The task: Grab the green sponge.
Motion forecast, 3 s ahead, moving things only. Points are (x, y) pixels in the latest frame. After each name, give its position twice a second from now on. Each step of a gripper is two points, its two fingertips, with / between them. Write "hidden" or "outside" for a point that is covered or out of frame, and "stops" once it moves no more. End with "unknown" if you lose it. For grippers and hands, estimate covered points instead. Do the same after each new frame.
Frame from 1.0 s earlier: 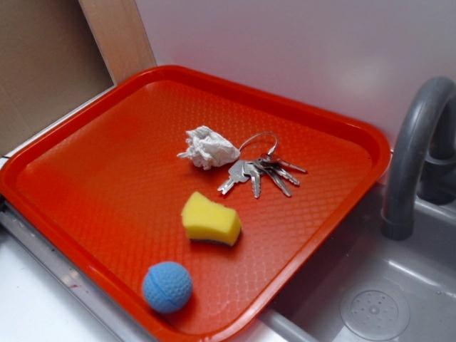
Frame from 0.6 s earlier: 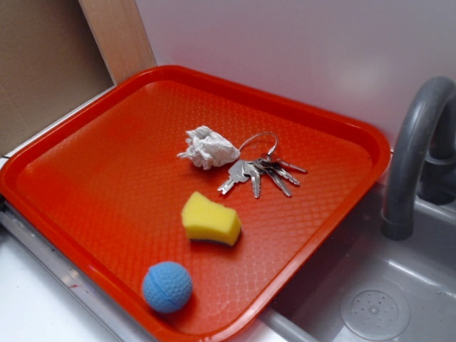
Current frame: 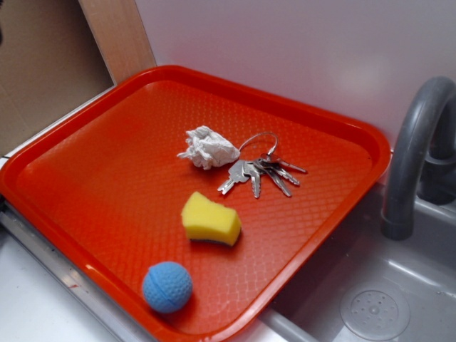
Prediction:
yellow and green sponge: (211, 219) (211, 219) (211, 219) (211, 219) (211, 219) (138, 149) (65, 79)
blue dimpled ball: (167, 287) (167, 287) (167, 287) (169, 285) (170, 284) (164, 284) (157, 284)
robot's right gripper: outside (108, 78)/(94, 125) (186, 161)/(167, 207) (230, 202)/(209, 251) (237, 226)/(213, 267) (208, 207)/(198, 232) (105, 76)/(108, 87)

